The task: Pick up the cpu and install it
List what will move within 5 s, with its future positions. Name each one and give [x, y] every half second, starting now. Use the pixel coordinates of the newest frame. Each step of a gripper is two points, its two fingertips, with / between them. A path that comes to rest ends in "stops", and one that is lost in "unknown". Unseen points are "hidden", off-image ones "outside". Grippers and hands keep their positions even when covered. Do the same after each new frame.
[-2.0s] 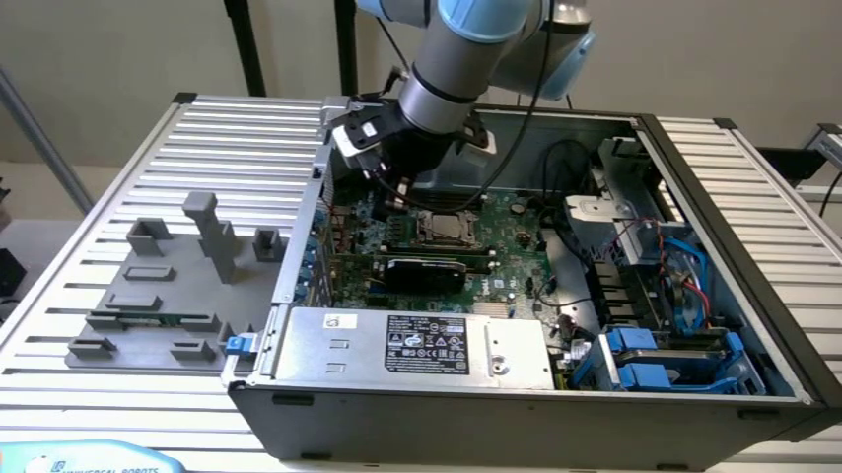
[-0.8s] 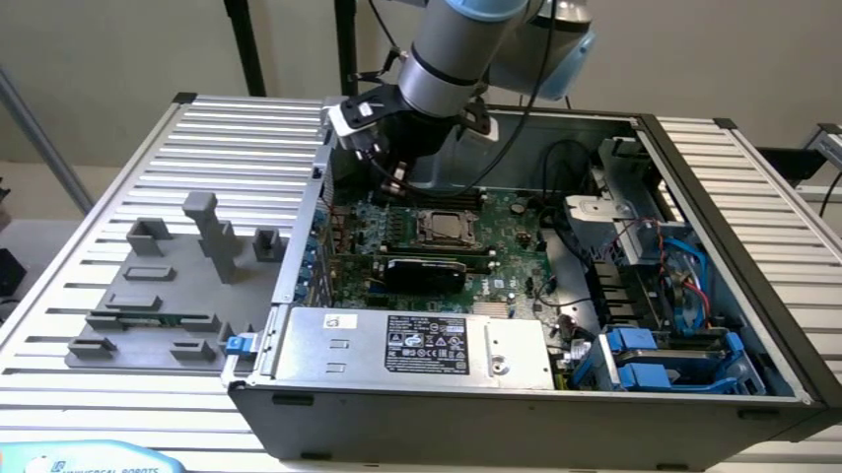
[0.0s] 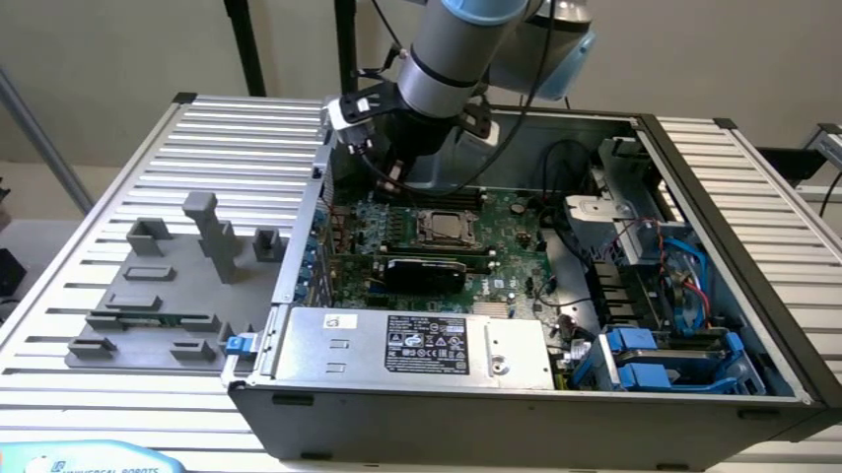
gripper: [381, 201]/[381, 201] [383, 199]/[383, 199] [385, 197]/[385, 197] [387, 195]/[387, 195] [387, 191]/[388, 191] [387, 185]/[388, 185] [387, 181]/[387, 180] [389, 177]/[389, 177] [390, 176]/[390, 176] [395, 176]/[395, 176] [405, 176]/[406, 176]

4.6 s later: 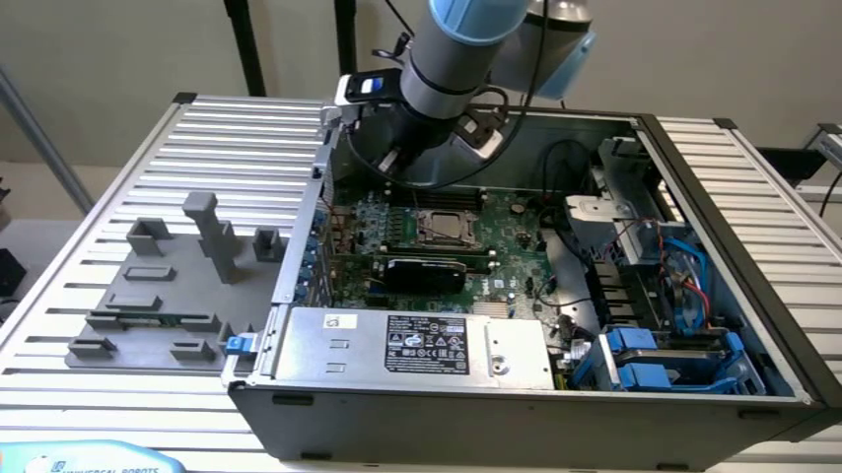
thin metal CPU socket lever: [414, 194] [419, 195] [423, 196] [428, 197] [432, 198] stops
gripper: [396, 176]/[397, 176] [408, 176]/[409, 176] [424, 176]/[425, 176] [430, 177]/[430, 177] [428, 181]/[429, 181] [428, 186]/[428, 185] [427, 190]/[428, 189] stops

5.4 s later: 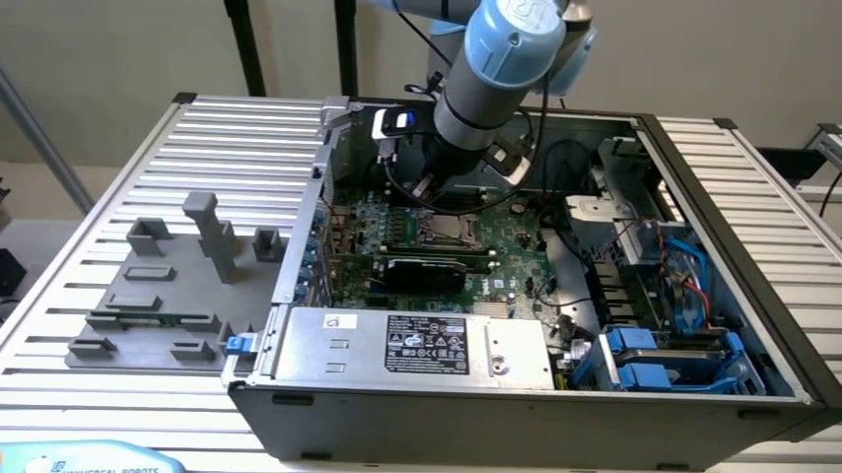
gripper: [426, 197]/[426, 197] [425, 198]/[425, 198] [426, 199]/[426, 199] [431, 200]/[431, 199] [436, 200]/[436, 200] stops

